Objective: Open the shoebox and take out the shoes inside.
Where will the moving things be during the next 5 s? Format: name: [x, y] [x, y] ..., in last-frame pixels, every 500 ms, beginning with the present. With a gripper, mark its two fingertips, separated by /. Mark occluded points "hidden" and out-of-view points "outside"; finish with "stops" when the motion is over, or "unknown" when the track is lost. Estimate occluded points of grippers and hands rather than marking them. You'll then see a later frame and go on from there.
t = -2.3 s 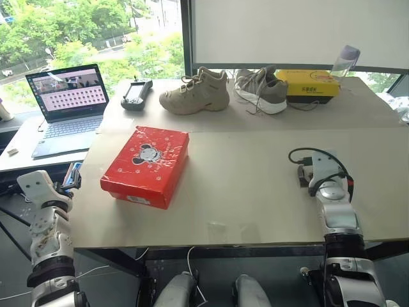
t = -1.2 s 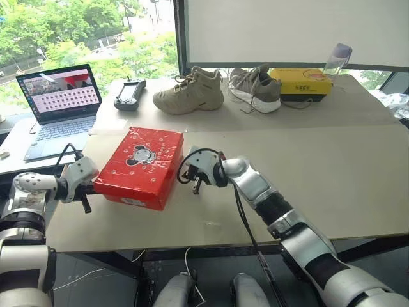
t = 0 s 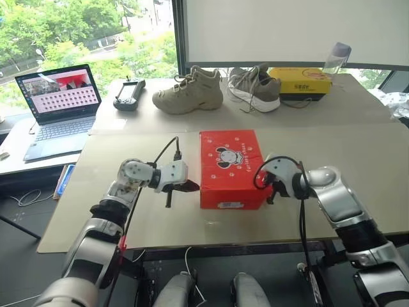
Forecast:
red shoebox: [233, 169] [228, 171] [221, 171] [217, 168] [215, 164] [214, 160] [203, 163] [192, 169] stops
left gripper: [199, 186]/[199, 189] [187, 192]/[187, 195] [173, 199]/[173, 202] [172, 203]/[172, 206] [173, 206]/[173, 209] [174, 209]/[174, 212] [167, 201]/[168, 203] [158, 189]/[158, 192] [157, 165]/[157, 167] [168, 156]/[168, 158] [173, 157]/[173, 160]
right gripper: [261, 181]/[261, 184] [255, 175]/[256, 178] [248, 166]/[248, 169] [238, 153]/[239, 156] [231, 139]/[231, 142] [224, 124]/[224, 127] [208, 118]/[208, 120] [205, 122]/[206, 125] [216, 152]/[216, 154] [219, 162]/[220, 165] [216, 162]/[218, 168]

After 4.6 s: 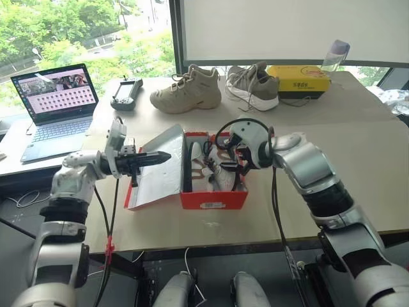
red shoebox: [189, 169] [190, 169] [188, 171] [190, 176] [191, 180] [194, 179] stops
small white sneaker: [226, 169] [225, 169] [222, 167] [221, 164] [219, 157] [231, 128] [266, 119] [293, 128] [302, 146] stops
left gripper: [171, 155]/[171, 157] [174, 158]/[174, 160] [174, 159]/[174, 162] [174, 159]/[174, 161] [174, 159]/[174, 161] [173, 159]/[174, 162] [176, 156]/[177, 158] [178, 147]/[178, 149] stops
right gripper: [220, 163]/[220, 166] [215, 161]/[217, 169] [212, 160]/[215, 168] [214, 158]/[216, 163] [215, 150]/[217, 154] [228, 122]/[228, 126] [263, 112]/[264, 117] [293, 123]/[293, 127] [305, 140]/[304, 145] [310, 133]/[308, 141] [309, 107]/[306, 114]

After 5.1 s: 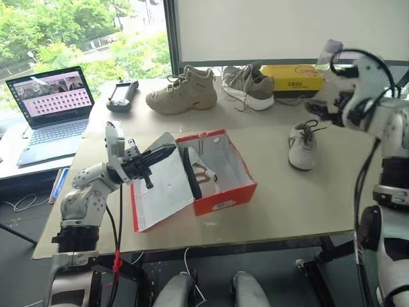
red shoebox: [194, 178] [198, 178] [194, 178] [194, 178] [194, 177] [195, 171] [196, 168] [197, 168] [196, 168] [196, 168] [199, 167]
small white sneaker: [202, 174] [206, 173] [202, 173] [203, 172] [205, 171] [215, 154] [262, 135] [346, 131] [338, 150] [331, 149] [334, 149]
left gripper: [175, 145]/[176, 148] [175, 146]/[176, 148] [175, 146]/[176, 148] [175, 145]/[176, 148] [176, 145]/[176, 147] [177, 144]/[178, 147] [179, 145]/[180, 148] [180, 146]/[181, 149] [180, 147]/[181, 149] [172, 148]/[173, 151] [133, 154]/[135, 156]
right gripper: [308, 101]/[305, 107] [208, 134]/[207, 139] [199, 173]/[197, 177] [197, 176]/[194, 179] [196, 175]/[193, 179] [206, 158]/[204, 161] [253, 137]/[250, 140] [334, 132]/[331, 135] [328, 150]/[325, 154] [318, 147]/[315, 151] [306, 152]/[303, 156]

